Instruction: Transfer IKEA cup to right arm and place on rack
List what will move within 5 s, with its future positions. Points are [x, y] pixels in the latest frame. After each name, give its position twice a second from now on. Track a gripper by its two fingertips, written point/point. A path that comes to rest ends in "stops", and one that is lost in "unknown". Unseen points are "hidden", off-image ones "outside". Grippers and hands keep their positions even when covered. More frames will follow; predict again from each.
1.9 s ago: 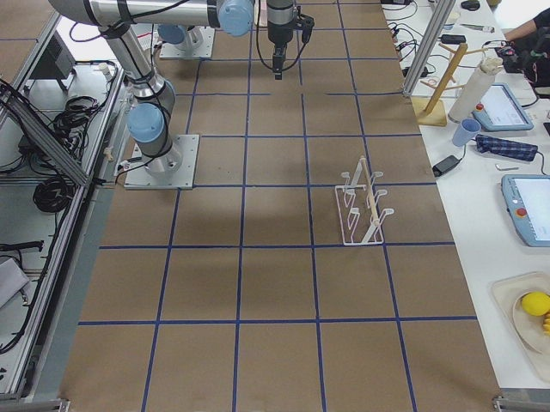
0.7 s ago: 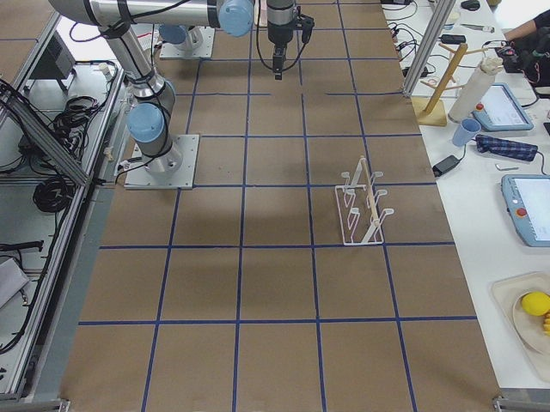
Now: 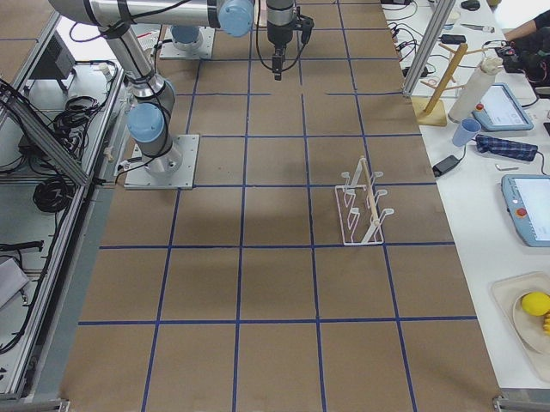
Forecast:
robot's left gripper: outside outside outside outside/[283, 5] [295, 5]/[284, 10] [292, 9]/[287, 11] [292, 5]/[292, 5] outside [295, 1]/[295, 0] outside outside
robot's right gripper: [282, 63]/[278, 80] [282, 63]/[278, 80] [282, 63]/[278, 80] [282, 63]/[279, 80] [282, 63]/[278, 80] [282, 61]/[279, 78] [281, 61]/[278, 78] [282, 50]/[279, 69] [284, 7]/[280, 33] outside/[289, 6] outside/[292, 3]

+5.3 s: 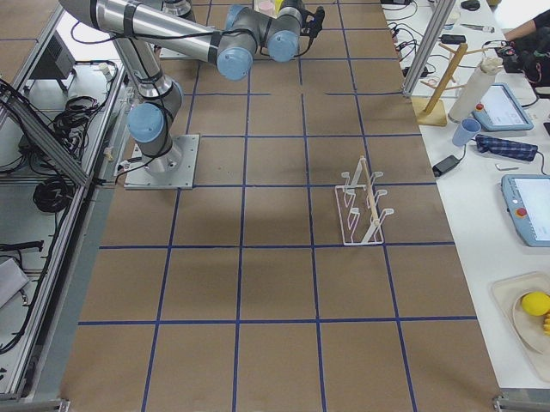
robot's right gripper: outside/[295, 4] outside outside outside outside outside outside outside outside/[314, 6] [315, 20]/[309, 39] [297, 63]/[295, 80]

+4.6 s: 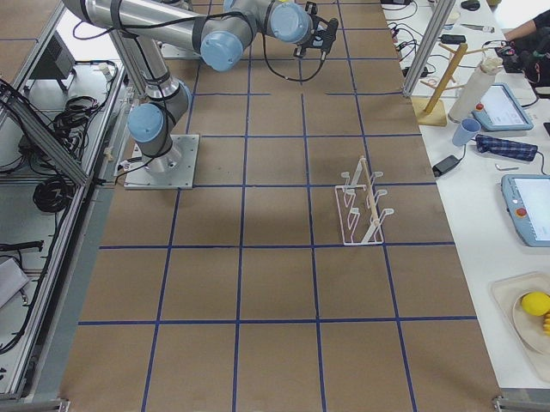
light blue cup: hidden [296, 86] [306, 114] [319, 137] [331, 152] [339, 162] [344, 168] [346, 173] [344, 177] [343, 180] [342, 183]
robot's right gripper: [313, 25]/[307, 44] [294, 69]/[294, 85] [300, 100]/[304, 113] [316, 127]/[320, 141] [328, 138]/[332, 153] [336, 149]/[340, 164] [339, 154]/[343, 169] [341, 159]/[344, 174] [339, 164]/[342, 179] [339, 168]/[342, 183] [339, 170]/[342, 185]

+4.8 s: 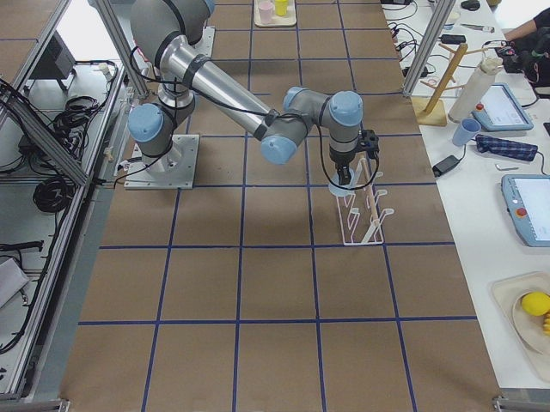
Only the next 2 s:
robot's right gripper: [339, 169]/[342, 184] [338, 166]/[342, 187] [333, 152]/[337, 175] [312, 101]/[313, 124] [295, 68]/[297, 86]

